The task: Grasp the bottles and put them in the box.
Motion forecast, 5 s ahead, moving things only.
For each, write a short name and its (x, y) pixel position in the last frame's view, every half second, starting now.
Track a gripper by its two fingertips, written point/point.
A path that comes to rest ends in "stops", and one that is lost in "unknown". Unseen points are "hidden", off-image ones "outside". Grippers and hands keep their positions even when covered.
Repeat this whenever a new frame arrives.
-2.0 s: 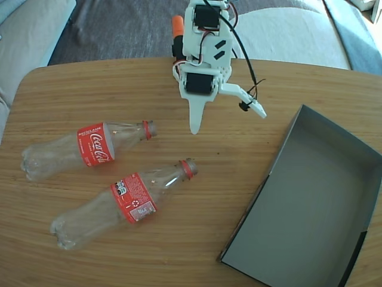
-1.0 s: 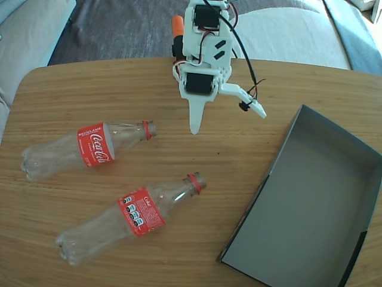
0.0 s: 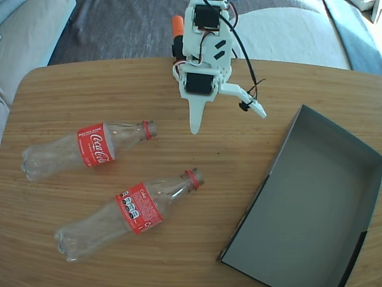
gripper: (196, 132)/(196, 132) (196, 132)/(196, 132) (196, 128)/(196, 128) (204, 136)/(204, 136) (202, 151)/(206, 155) (200, 144)/(226, 167) (200, 140)/(213, 169) (198, 150)/(210, 180) (195, 161)/(209, 197) (186, 164)/(197, 200) (186, 169)/(200, 204)

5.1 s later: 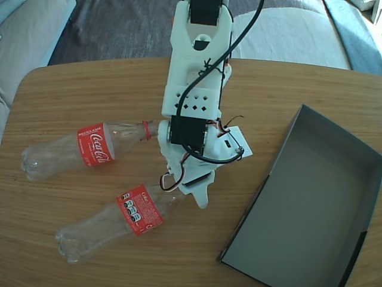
clear Coca-Cola bottle: (127, 218) (126, 216) (125, 216) (124, 212) (123, 215) (121, 221) (118, 218) (154, 202) (284, 179) (307, 180) (308, 183)
gripper: (186, 169)/(201, 204) (184, 172)/(201, 205) (182, 172)/(197, 205) (182, 174)/(189, 190) (182, 176)/(187, 189) (180, 179)/(186, 192) (179, 174)/(186, 188) (210, 145)/(222, 157) (284, 104)/(302, 107) (301, 106)/(318, 109) (320, 111)/(335, 116)

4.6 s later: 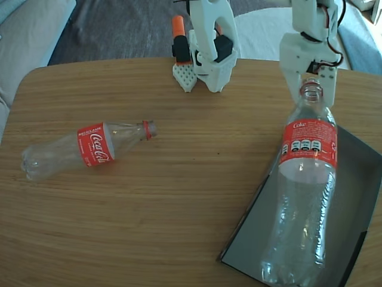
clear Coca-Cola bottle: (304, 182) (309, 184) (313, 185) (311, 188) (308, 190) (305, 191) (307, 198) (314, 211) (308, 211) (290, 199) (297, 202)
gripper: (303, 109)/(319, 113) (322, 111)/(337, 118) (332, 119)/(345, 127) (334, 125)/(346, 133) (326, 122)/(338, 131) (326, 127)/(338, 135) (324, 128)/(338, 137) (322, 127)/(353, 149) (301, 143)/(329, 176) (254, 147)/(277, 189) (210, 128)/(223, 171)

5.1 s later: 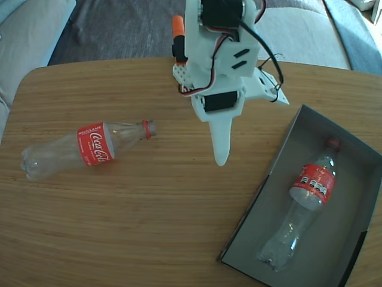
gripper: (205, 122)/(219, 163) (182, 109)/(197, 147) (164, 103)/(171, 141) (153, 96)/(151, 133) (158, 103)/(152, 139) (160, 107)/(156, 143) (158, 109)/(157, 144) (155, 115)/(153, 150) (149, 117)/(149, 152) (145, 115)/(145, 149) (148, 117)/(150, 151)

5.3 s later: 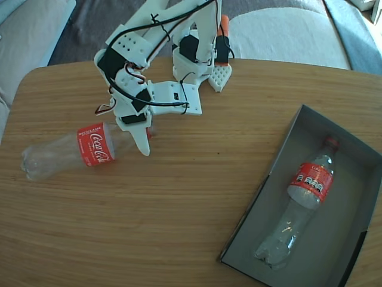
clear Coca-Cola bottle: (85, 148) (85, 148) (85, 148) (85, 148) (85, 148) (87, 150) (90, 156) (93, 160) (94, 171) (97, 190) (118, 203)
gripper: (147, 118)/(149, 153) (148, 122)/(151, 156) (144, 125)/(147, 159) (144, 125)/(147, 159) (145, 126)/(146, 147) (145, 126)/(146, 146) (149, 129)/(151, 144) (152, 132)/(156, 146) (152, 136)/(155, 150) (148, 152)/(154, 166) (158, 152)/(165, 166)

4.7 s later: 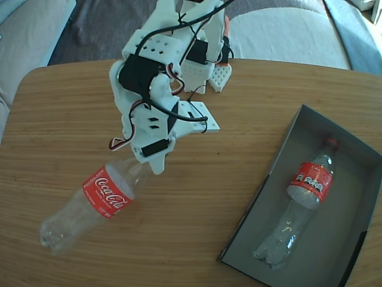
clear Coca-Cola bottle: (100, 199) (131, 206) (155, 206) (162, 200) (174, 208) (196, 225) (225, 231) (275, 222) (325, 212) (331, 210) (338, 207)
gripper: (150, 155)/(156, 168) (169, 153)/(178, 166) (190, 145)/(202, 156) (196, 137)/(208, 148) (203, 142)/(216, 153) (221, 148)/(237, 156) (242, 157)/(261, 164) (281, 146)/(301, 150) (306, 135)/(325, 137) (330, 122)/(347, 122) (344, 134)/(360, 134)

